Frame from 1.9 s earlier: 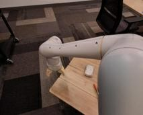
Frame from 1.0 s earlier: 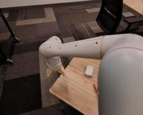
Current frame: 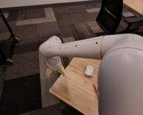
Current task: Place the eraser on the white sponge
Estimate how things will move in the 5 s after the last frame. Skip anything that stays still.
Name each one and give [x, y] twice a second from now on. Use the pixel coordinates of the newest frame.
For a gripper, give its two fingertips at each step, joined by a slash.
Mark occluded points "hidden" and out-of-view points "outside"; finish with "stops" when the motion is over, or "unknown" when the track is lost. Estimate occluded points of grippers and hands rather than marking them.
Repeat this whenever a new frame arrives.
robot's right gripper: [50, 76]/[64, 74] [50, 76]/[64, 74] [50, 76]/[64, 74] [50, 76]/[64, 74] [50, 76]/[64, 74] [54, 76]/[68, 75] [77, 77]/[92, 76] [83, 78]/[98, 78] [102, 83]/[119, 84] [119, 84]/[137, 83] [119, 86]/[130, 78]

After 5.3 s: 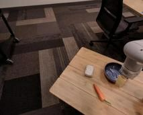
black eraser: hidden hidden hidden hidden hidden hidden [142, 111] [115, 92] [109, 89] [96, 78] [89, 68]
robot's right gripper: [119, 86]/[130, 78] [130, 95]/[140, 86] outside outside outside outside outside [115, 86]/[116, 85] [110, 84]/[111, 83] [97, 74]/[97, 73] [89, 64]/[89, 63]

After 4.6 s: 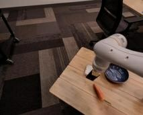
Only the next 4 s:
black eraser: [93, 75] [88, 67] [89, 62] [90, 64] [91, 66] hidden hidden hidden hidden
white sponge: [89, 71] [89, 71] [89, 71] [89, 71] [89, 71] [88, 72] [87, 74] stops
robot's right gripper: [95, 72]/[95, 71] [88, 63]/[88, 62] [91, 58]/[91, 57] [90, 60]/[91, 59] [92, 62]/[92, 62] [90, 71]/[91, 67] [90, 72]/[91, 67] [90, 72]/[91, 67] [89, 75]/[92, 64]

